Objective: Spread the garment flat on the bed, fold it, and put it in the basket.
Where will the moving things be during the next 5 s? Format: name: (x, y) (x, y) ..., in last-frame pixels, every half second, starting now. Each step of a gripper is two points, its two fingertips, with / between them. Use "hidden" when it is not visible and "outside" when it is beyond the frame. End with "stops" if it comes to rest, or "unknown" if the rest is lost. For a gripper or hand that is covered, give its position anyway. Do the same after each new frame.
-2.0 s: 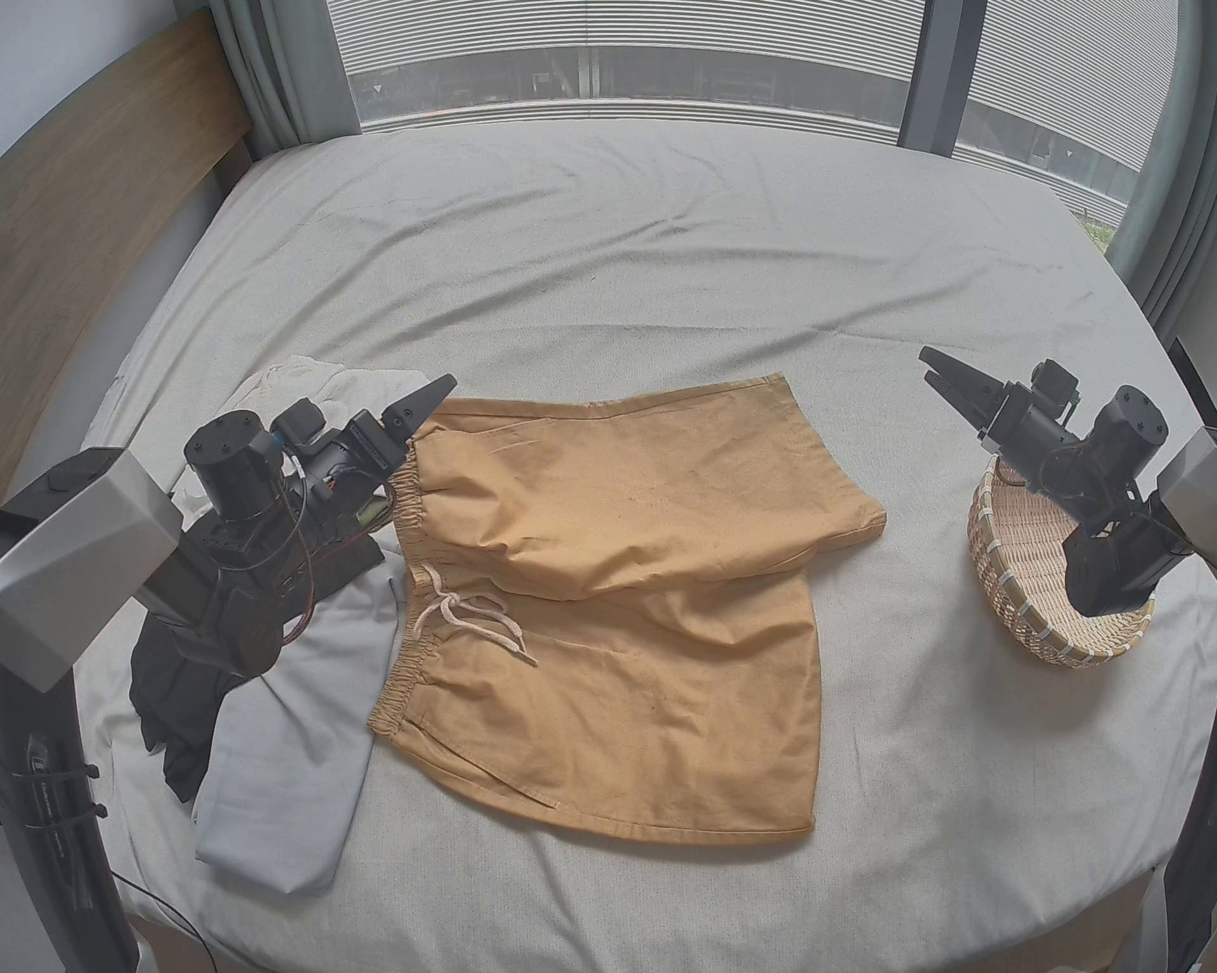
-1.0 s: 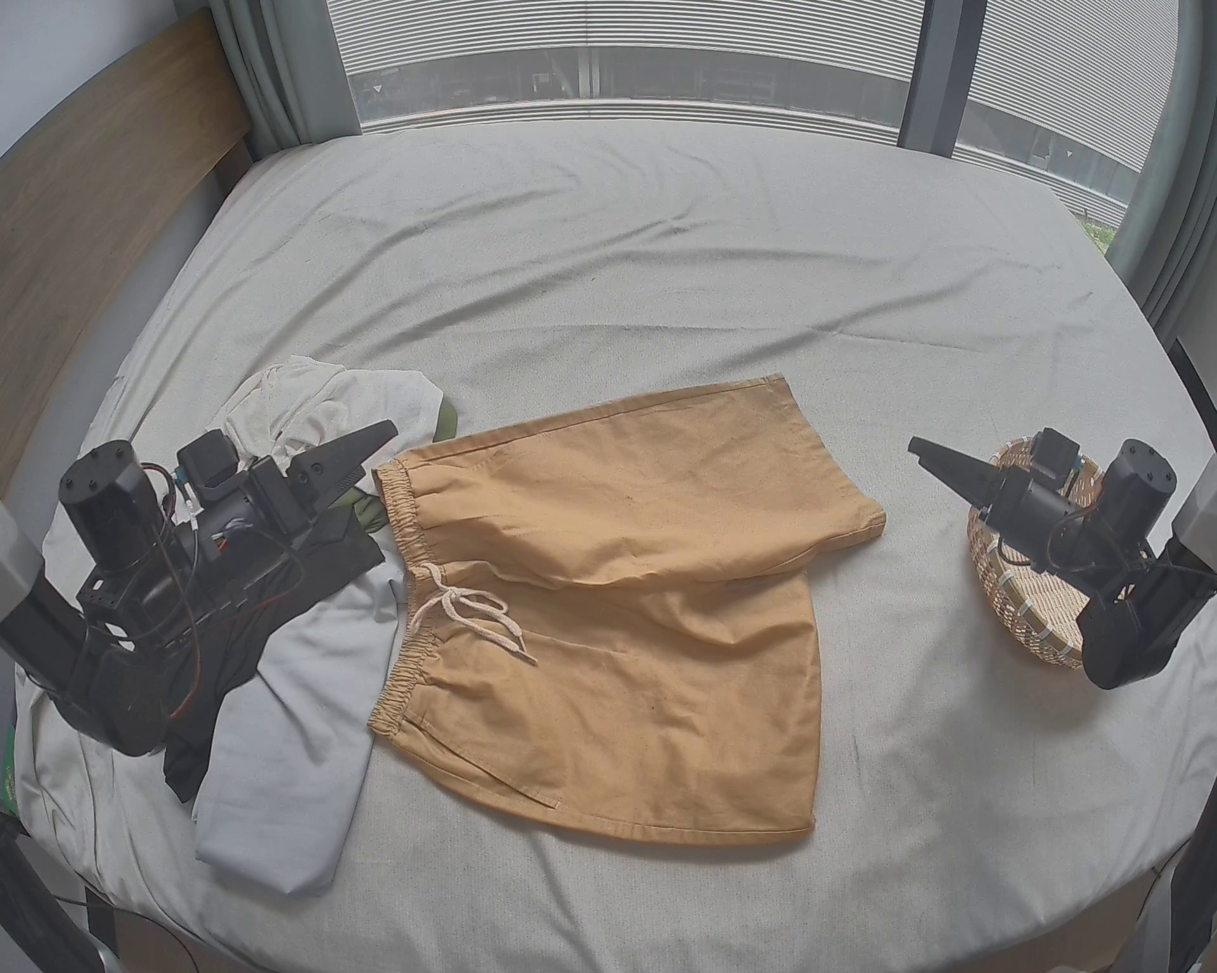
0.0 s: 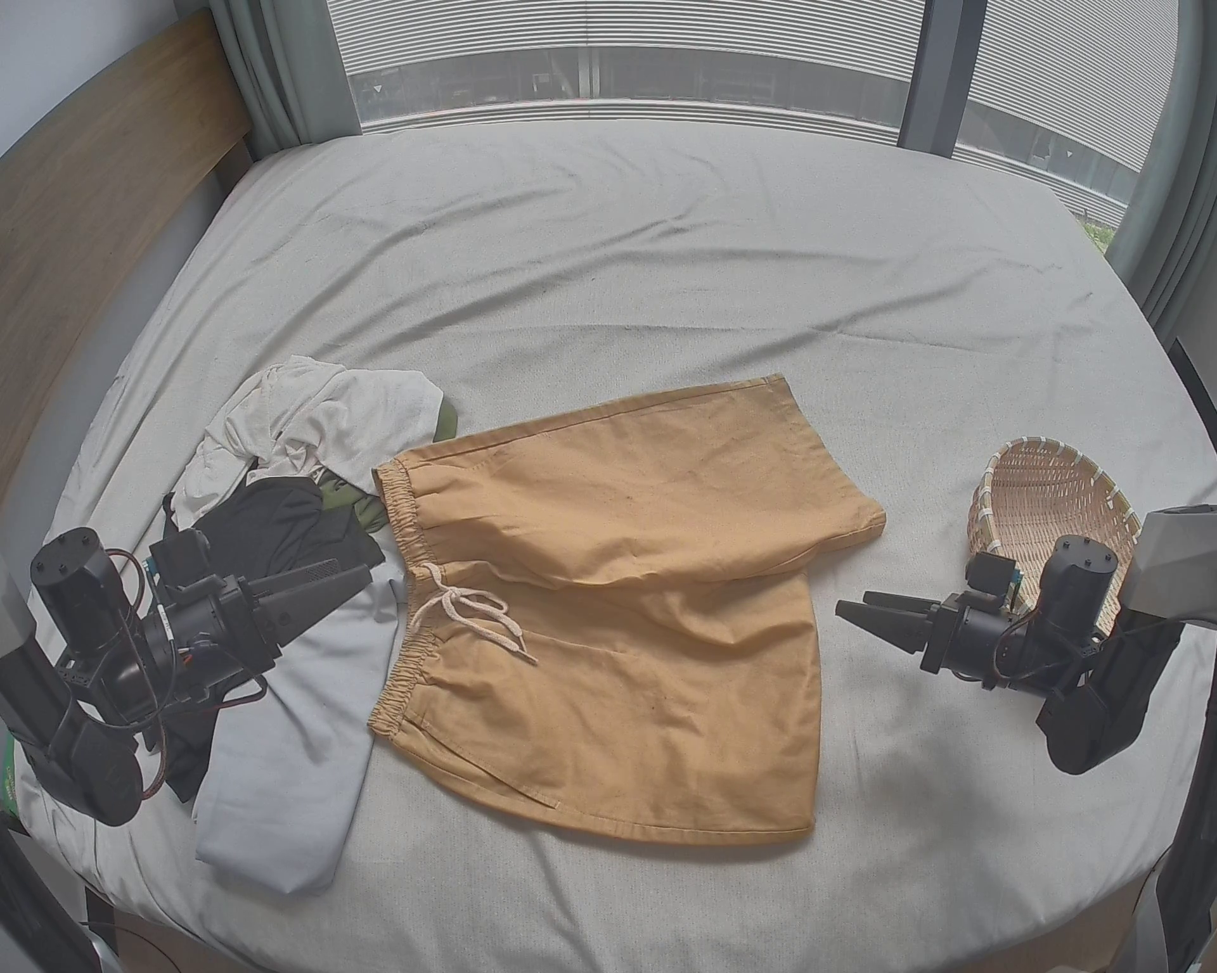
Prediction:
tan drawstring shorts: (624, 608) (624, 608) (624, 608) (624, 608) (629, 608) (624, 606) (616, 600) (608, 595) stops
robot's left gripper: (334, 564)/(365, 578) (350, 579)/(393, 616) (379, 599)/(426, 638) (382, 606)/(428, 644) (383, 608)/(429, 647) (387, 616)/(433, 655) stops
robot's right gripper: (838, 604)/(866, 593) (824, 623)/(855, 609) (795, 658)/(830, 641) (810, 655)/(811, 654) (831, 645)/(833, 644) (761, 648)/(763, 647) (664, 656)/(665, 654) (609, 672)/(611, 671) (577, 696)/(596, 680) (591, 696)/(638, 657) (675, 686)/(717, 651)

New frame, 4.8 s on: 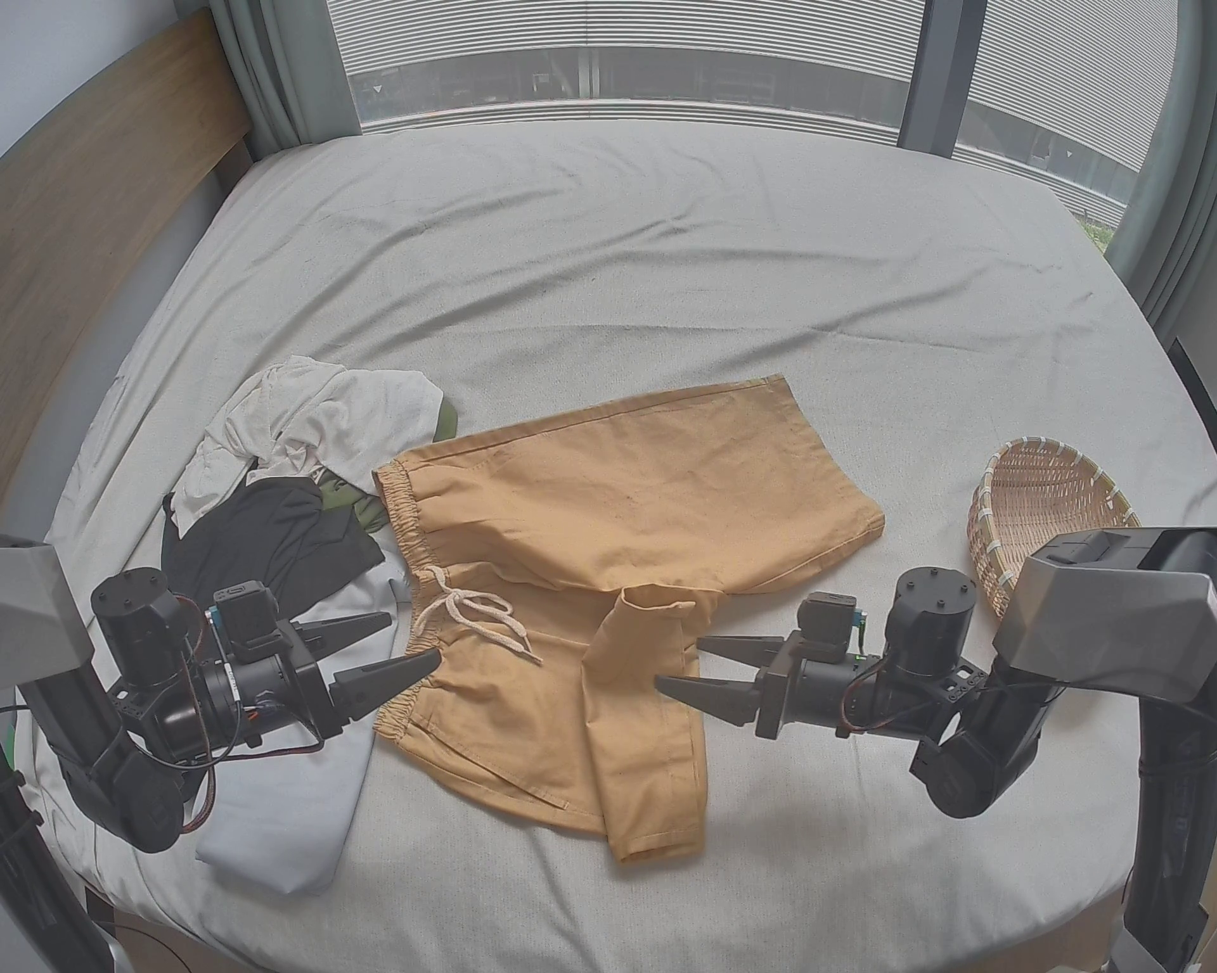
tan drawstring shorts: (603, 591) (603, 591) (603, 591) (603, 591) (603, 591) (603, 591) (603, 591) (603, 591) (605, 593) (616, 601) (624, 607)
robot's right gripper: (664, 676)/(707, 639) (670, 707)/(713, 669) (651, 728)/(695, 688) (654, 726)/(698, 685) (648, 710)/(691, 669) (640, 716)/(684, 675) (640, 755)/(684, 712) (637, 740)/(662, 715) (682, 719)/(685, 717) (748, 704)/(751, 702) (788, 687)/(791, 686)

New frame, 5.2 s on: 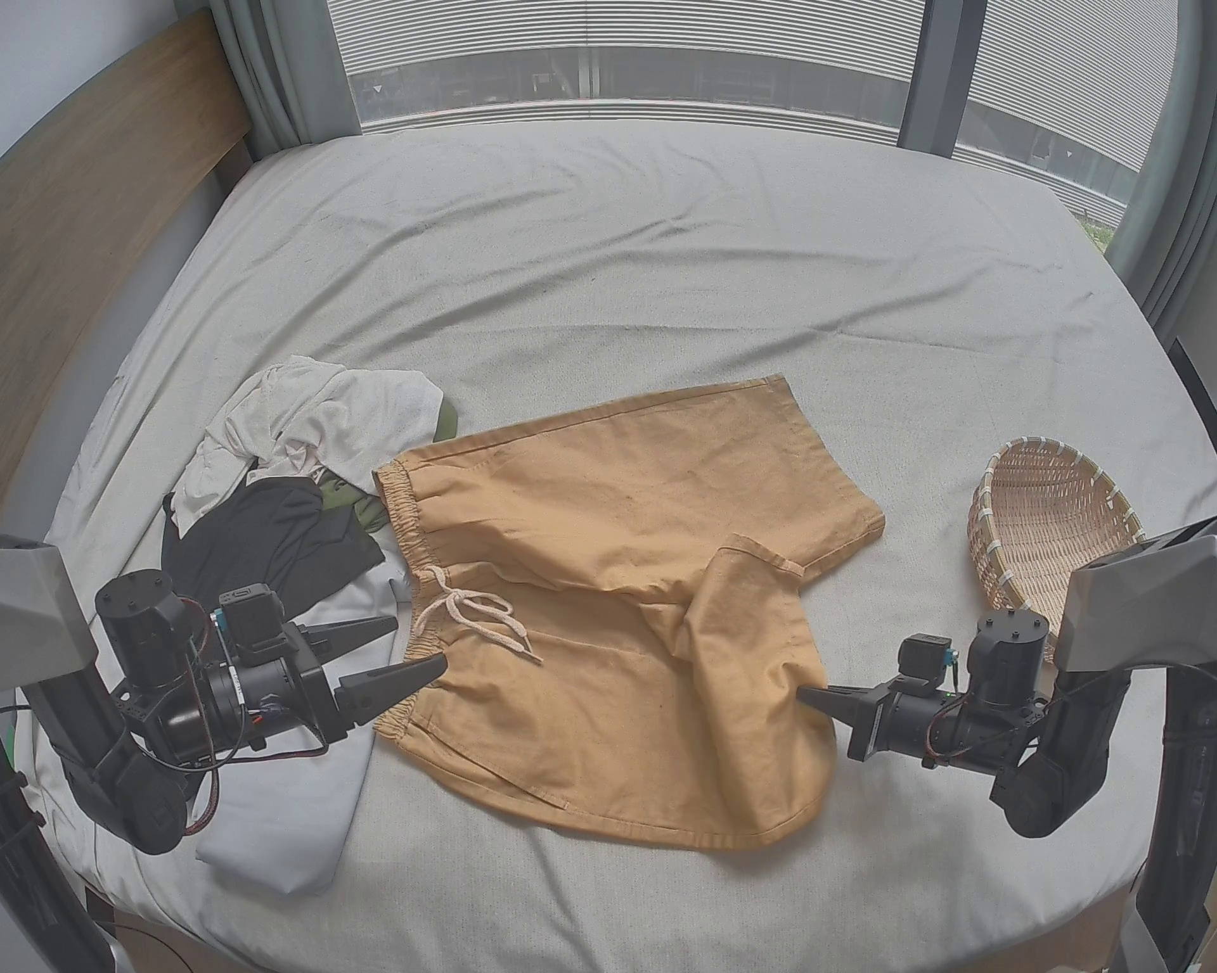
tan drawstring shorts: (627, 608) (637, 609) (647, 610) stops
robot's right gripper: (805, 685)/(807, 684) (855, 688)/(858, 687) (897, 684)/(899, 683) (905, 672)/(907, 671) (887, 694)/(912, 691) (871, 634)/(924, 630) (859, 573)/(912, 573) (847, 581)/(900, 581) (846, 595)/(880, 594) (871, 581)/(874, 581) (887, 556)/(889, 557)

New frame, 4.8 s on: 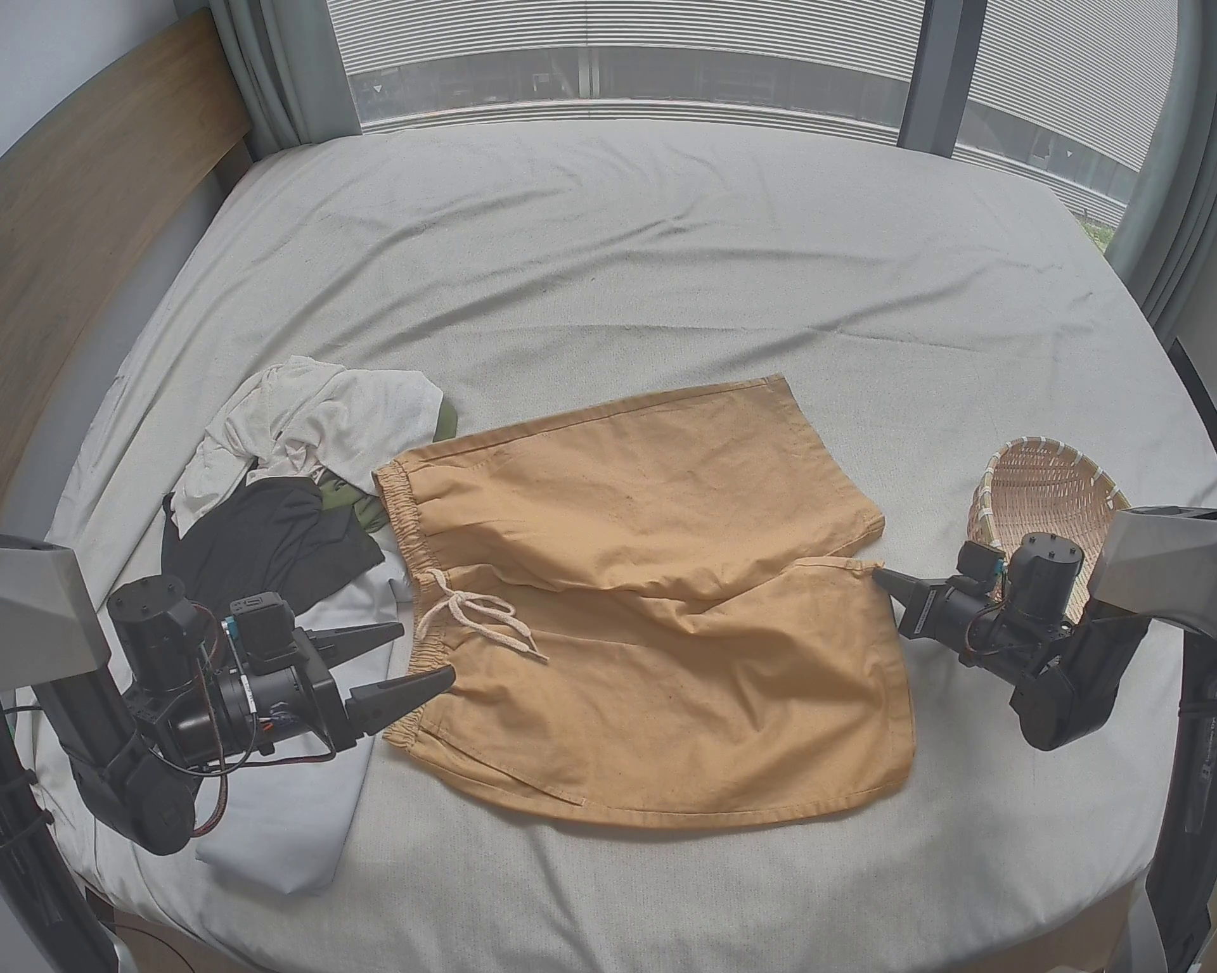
robot's left gripper: (401, 628)/(449, 673) (401, 630)/(449, 674) (393, 646)/(441, 689) (355, 726)/(406, 756) (362, 742)/(419, 761) (376, 724)/(432, 741) (391, 718)/(447, 732) (411, 724)/(414, 725) (408, 734)/(420, 737) (386, 741)/(442, 754) (413, 738)/(417, 739)
robot's right gripper: (879, 565)/(882, 565) (890, 553)/(893, 553) (856, 527)/(912, 527) (880, 546)/(934, 545) (881, 538)/(934, 536) (885, 533)/(938, 532) (886, 533)/(938, 532) (882, 547)/(935, 545) (876, 567)/(930, 563) stops

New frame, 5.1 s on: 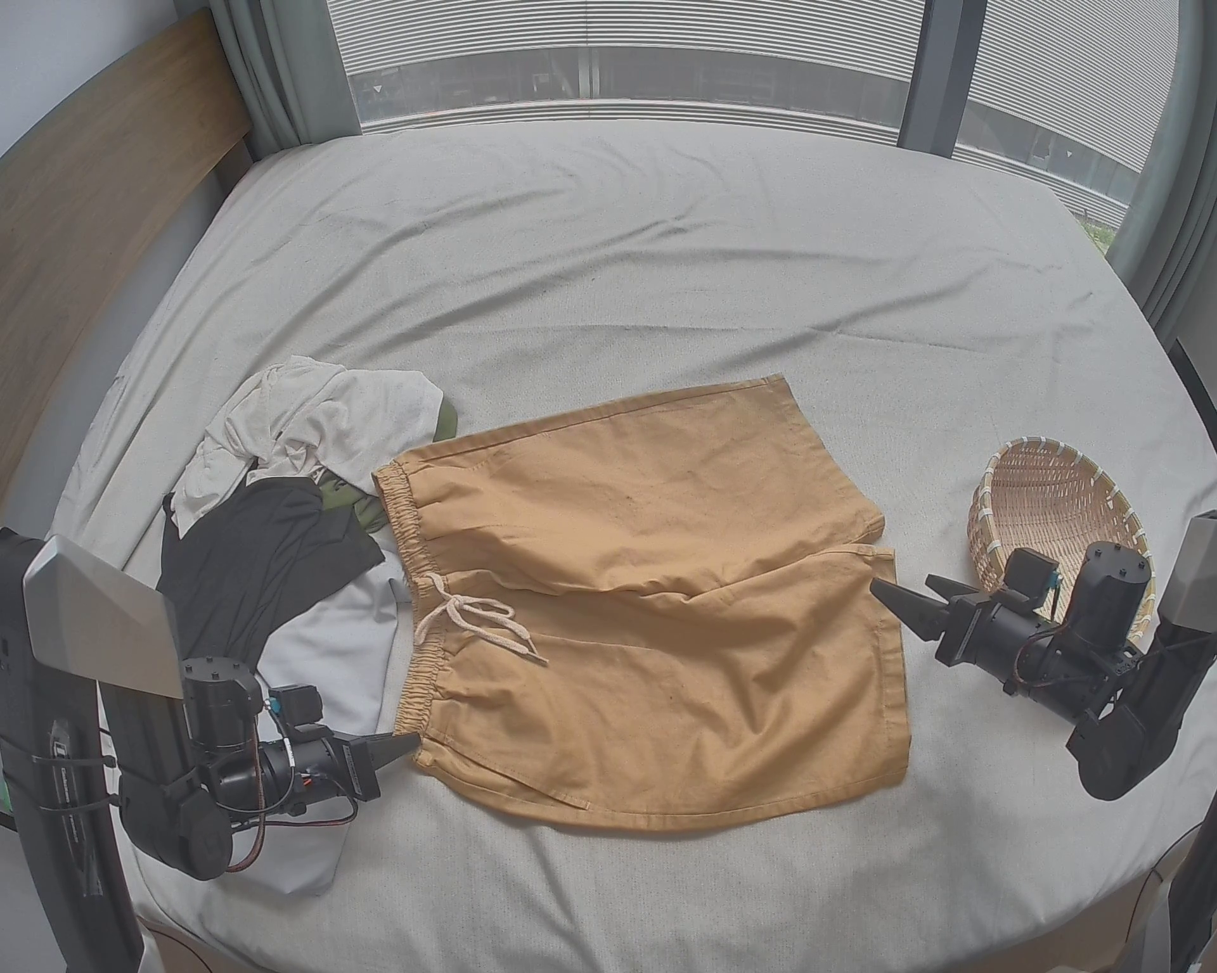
robot's right gripper: (878, 583)/(932, 579) (879, 710)/(936, 701) (867, 779)/(925, 765) (841, 785)/(895, 768) (844, 779)/(894, 761) (857, 756)/(905, 742) (881, 757)/(889, 755) (887, 760)/(889, 760) (858, 765)/(906, 755) (878, 769)/(881, 768) (880, 765)/(883, 765)

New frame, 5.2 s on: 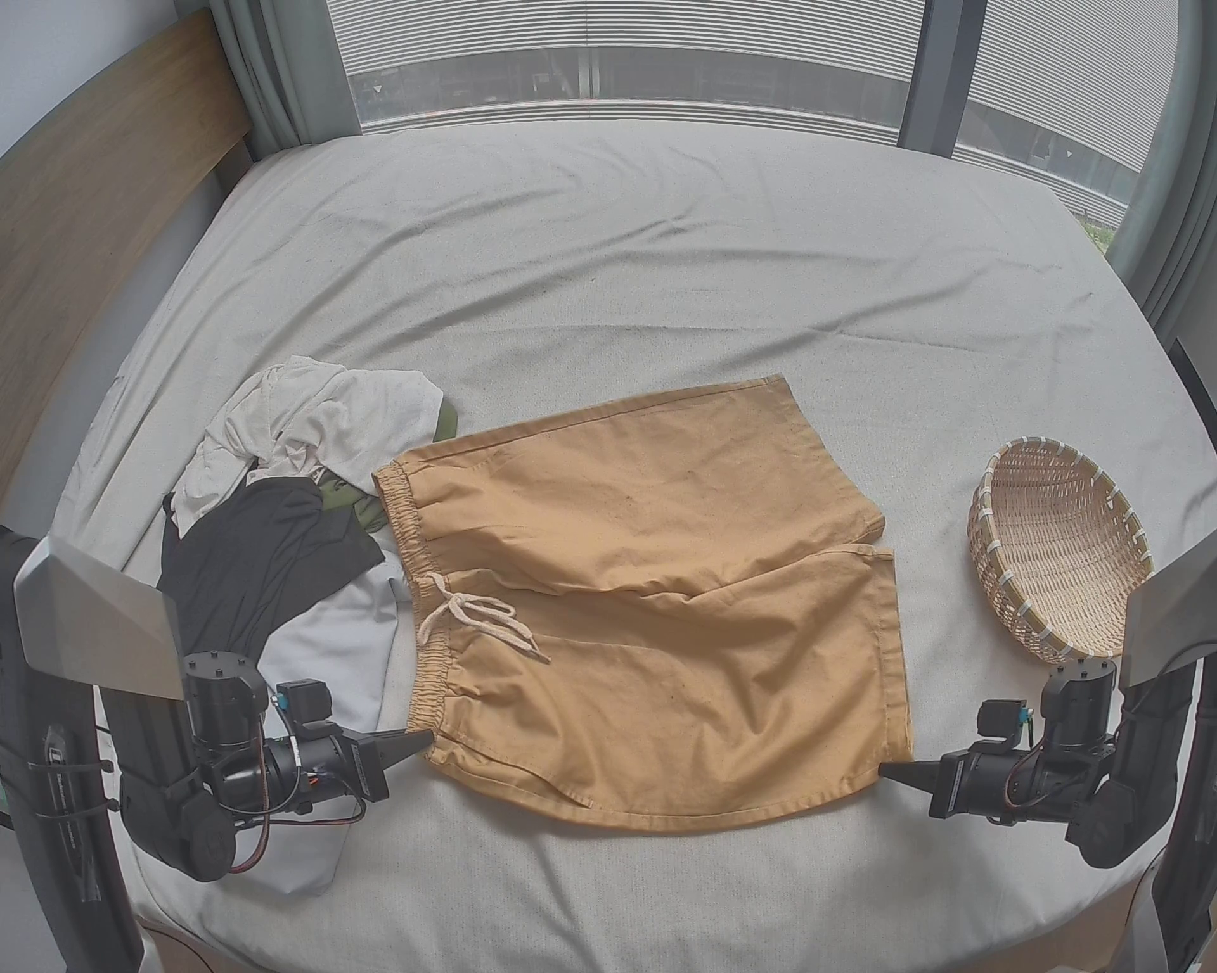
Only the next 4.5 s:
tan drawstring shorts: (654, 608) (655, 609) (659, 616) (664, 635) (667, 653) (667, 667) (667, 683) (667, 694) (657, 680) (642, 651)
robot's left gripper: (427, 735)/(431, 736) (412, 733)/(415, 735) (408, 739)/(412, 741) (405, 776)/(408, 777) (408, 799)/(412, 800) (405, 836)/(409, 837) (400, 850)/(403, 852) (398, 879)/(401, 881) (393, 801)/(396, 803) (392, 765)/(396, 767)
robot's right gripper: (884, 763)/(887, 763) (897, 748)/(900, 748) (920, 764)/(922, 763) (929, 785)/(932, 784) (936, 809)/(939, 808) (939, 831)/(942, 829) (949, 842)/(952, 840) (957, 852)/(960, 851) (966, 765)/(968, 764) (965, 645)/(968, 644)

